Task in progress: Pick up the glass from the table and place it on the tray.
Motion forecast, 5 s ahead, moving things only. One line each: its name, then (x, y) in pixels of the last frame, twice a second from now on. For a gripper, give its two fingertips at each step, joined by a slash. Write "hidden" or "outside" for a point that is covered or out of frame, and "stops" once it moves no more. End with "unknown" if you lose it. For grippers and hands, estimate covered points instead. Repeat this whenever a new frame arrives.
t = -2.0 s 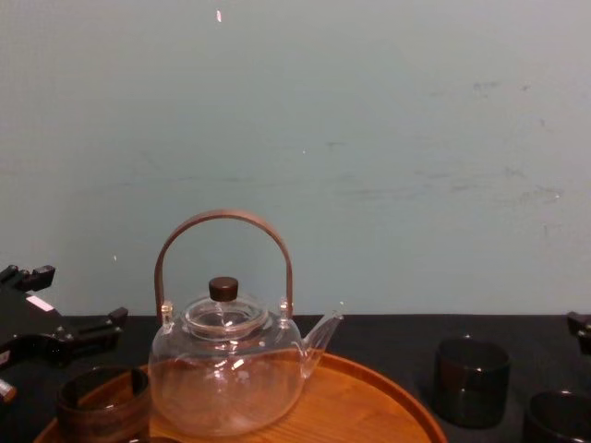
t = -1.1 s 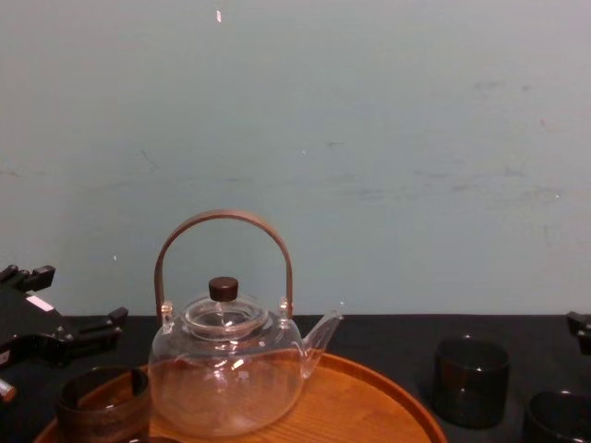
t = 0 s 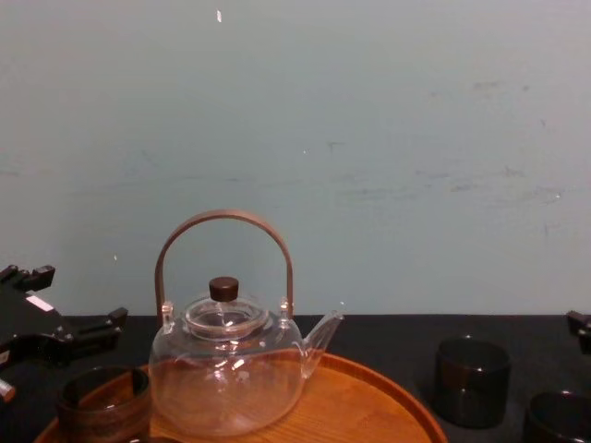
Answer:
dark tinted glass: (561, 438) (561, 438) (561, 438) (561, 438) (561, 438) (561, 438) (561, 438) (561, 437) (561, 435) (546, 427) (544, 427)
right gripper: (571, 320)/(589, 287) (538, 350)/(589, 312) (534, 398)/(589, 353) (548, 420)/(589, 374) (549, 437)/(589, 398) (533, 441)/(589, 412) (521, 441)/(589, 415) (515, 441)/(587, 415) (513, 441)/(585, 416) (493, 441)/(560, 412) (501, 441)/(559, 414)

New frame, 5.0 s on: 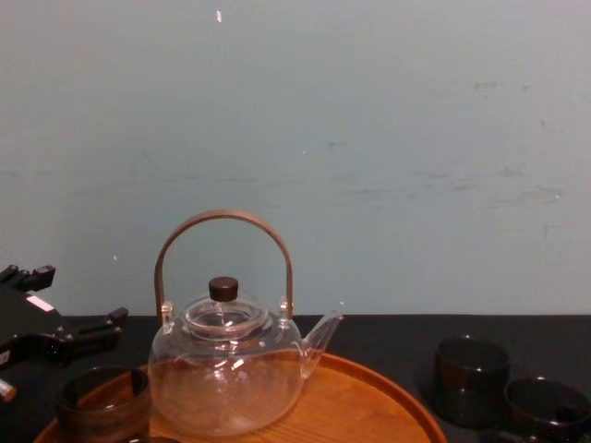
dark tinted glass: (544, 427) (546, 423) (510, 388) (428, 403) (367, 421) (305, 441) (269, 441) (265, 441) (269, 441) (268, 441) (274, 441)
right gripper: (501, 441)/(559, 414) (503, 436)/(561, 406) (464, 407)/(523, 366) (382, 432)/(438, 381) (323, 441)/(380, 401) (261, 441)/(319, 425) (225, 441)/(283, 438) (220, 441)/(278, 441) (225, 441)/(283, 441) (218, 441)/(292, 441) (234, 441)/(304, 429)

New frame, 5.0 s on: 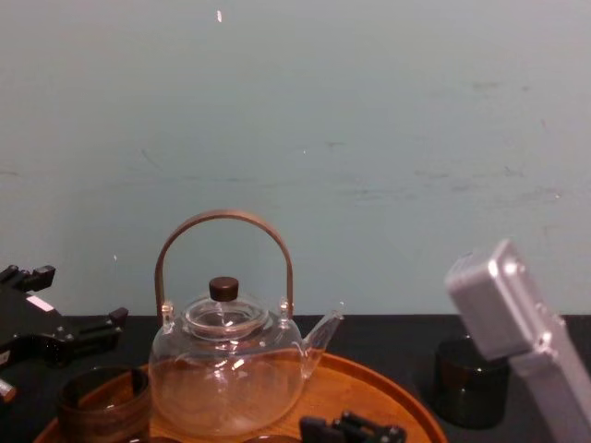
right gripper: (234, 441)/(304, 429) (268, 421)/(334, 343) (360, 401)/(429, 338) (452, 382)/(523, 333) (504, 369)/(575, 331) (497, 365)/(563, 331) (490, 361)/(551, 331) (472, 362)/(530, 334) (447, 366)/(502, 337) (435, 372)/(487, 342) (434, 373)/(486, 343)

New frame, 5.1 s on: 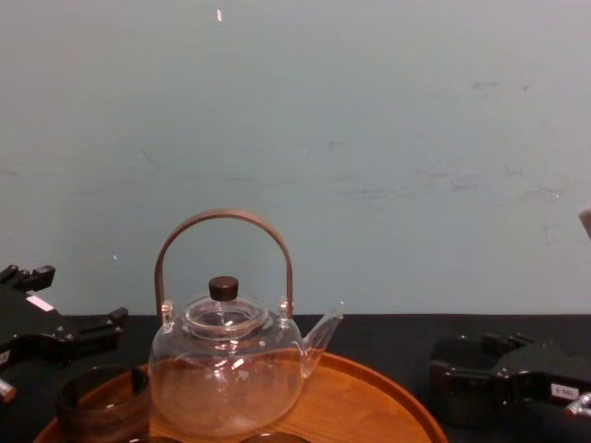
dark tinted glass: (467, 382) (467, 382) (467, 382) (467, 382) (467, 382) (467, 382) (467, 382) (467, 382) (462, 361) (444, 311) (409, 290)
right gripper: (434, 373)/(486, 342) (435, 371)/(484, 344) (435, 371)/(483, 344) (435, 371)/(483, 344) (435, 371)/(483, 344) (435, 371)/(483, 344) (435, 371)/(483, 344) (435, 371)/(483, 344) (430, 351)/(479, 323) (412, 303)/(462, 272) (377, 282)/(427, 247)

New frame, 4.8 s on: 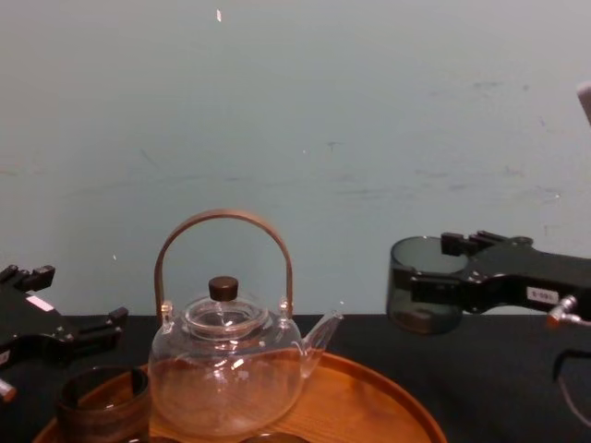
dark tinted glass: (427, 285) (386, 299) (365, 328) (357, 364) (358, 377) (359, 390) (362, 401) (362, 408) (360, 414) stops
right gripper: (395, 278)/(445, 244) (355, 291)/(403, 256) (334, 319)/(381, 282) (324, 356)/(372, 315) (325, 369)/(373, 329) (326, 381)/(374, 343) (329, 392)/(377, 352) (334, 387)/(383, 344) (342, 370)/(392, 323) (399, 339)/(454, 295) (489, 299)/(550, 263)

